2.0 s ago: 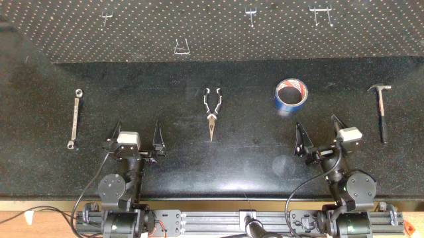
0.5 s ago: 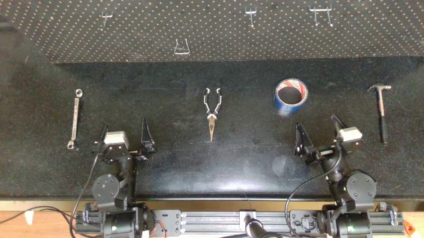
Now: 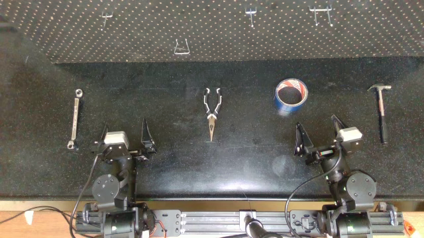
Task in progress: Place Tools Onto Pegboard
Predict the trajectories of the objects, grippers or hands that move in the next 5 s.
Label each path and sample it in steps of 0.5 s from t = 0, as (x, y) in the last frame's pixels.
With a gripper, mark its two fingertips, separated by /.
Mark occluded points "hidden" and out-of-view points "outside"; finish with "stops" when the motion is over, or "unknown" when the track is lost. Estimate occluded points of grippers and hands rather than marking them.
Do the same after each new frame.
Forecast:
silver ring wrench: (75, 119) (75, 119) (75, 119) (75, 119) (75, 119) (74, 118) (79, 114) (110, 93) (115, 56) (108, 55) (107, 57)
robot's left gripper: (109, 123)/(144, 120) (110, 127)/(143, 121) (71, 146)/(105, 140) (63, 124)/(94, 121) (59, 117)/(88, 112) (69, 117)/(88, 116) (71, 115)/(72, 115) (104, 93)/(104, 93) (116, 50)/(116, 50) (114, 58)/(114, 58) (105, 63)/(105, 63)

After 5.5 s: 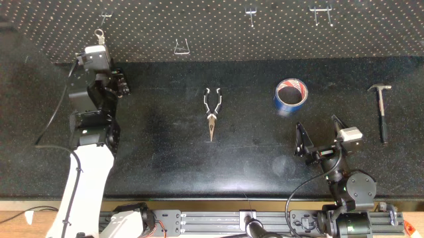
silver ring wrench: (106, 59) (103, 56) (106, 53) (117, 42) (118, 39) stops
robot's left gripper: (111, 61)/(111, 61) (107, 58)/(107, 58) (109, 55)/(109, 55) (106, 50)/(114, 49) (74, 95)/(114, 87) (136, 119)/(170, 115) (192, 101)/(224, 99) (194, 100)/(224, 99) (196, 102)/(226, 101) stops

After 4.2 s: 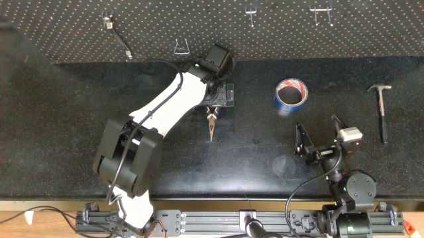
needle-nose pliers: (212, 112) (212, 112) (212, 112) (212, 112) (212, 112) (200, 92) (184, 66) (169, 41) (162, 34) (163, 35) (169, 38)
robot's left gripper: (197, 102)/(227, 101) (198, 101)/(227, 100) (198, 100)/(228, 99) (203, 102)/(223, 100) (205, 101)/(221, 101) (203, 105)/(219, 104) (165, 96)/(184, 94) (159, 36)/(178, 31) (156, 28)/(176, 23) stops

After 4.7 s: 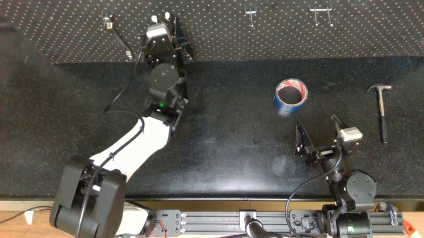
needle-nose pliers: (166, 36) (171, 39) (176, 43) (182, 47) stops
robot's left gripper: (158, 26)/(176, 21) (159, 29)/(178, 25) (166, 39)/(185, 37) (160, 41)/(194, 38) (132, 81)/(165, 77) (119, 121)/(151, 116) stops
robot's right gripper: (299, 120)/(331, 114) (299, 120)/(331, 114) (299, 120)/(331, 114) (299, 120)/(331, 114) (299, 120)/(331, 114) (299, 120)/(331, 114) (299, 120)/(331, 114) (291, 115)/(322, 110) (263, 94)/(293, 92) (263, 100)/(291, 95) (264, 68)/(265, 68)

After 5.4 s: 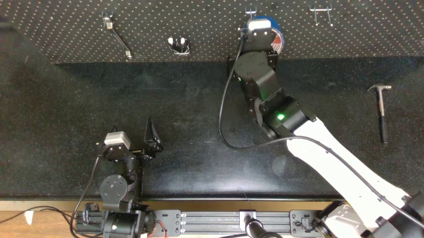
blue tape roll: (265, 36) (253, 24) (254, 21) (252, 23) stops
small claw hammer: (382, 111) (382, 111) (382, 111) (382, 111) (382, 111) (382, 111) (382, 111) (382, 111) (373, 95) (350, 56) (330, 25)
robot's right gripper: (242, 33)/(244, 33) (234, 20)/(235, 20) (235, 16)/(237, 16) (229, 17)/(244, 17) (227, 36)/(263, 33) (294, 100)/(330, 98) (365, 129)/(402, 135) (369, 128)/(401, 127) (372, 131)/(396, 129) (377, 106)/(379, 106) (326, 45)/(327, 45)

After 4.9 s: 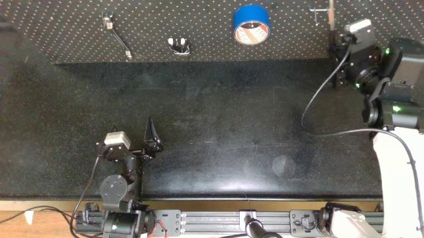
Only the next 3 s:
small claw hammer: (332, 24) (322, 29) stops
robot's right gripper: (332, 44)/(333, 44) (321, 59)/(323, 58) (304, 73)/(335, 65) (308, 105)/(341, 104) (314, 112)/(348, 114) (309, 117)/(345, 114) (302, 119)/(338, 113)

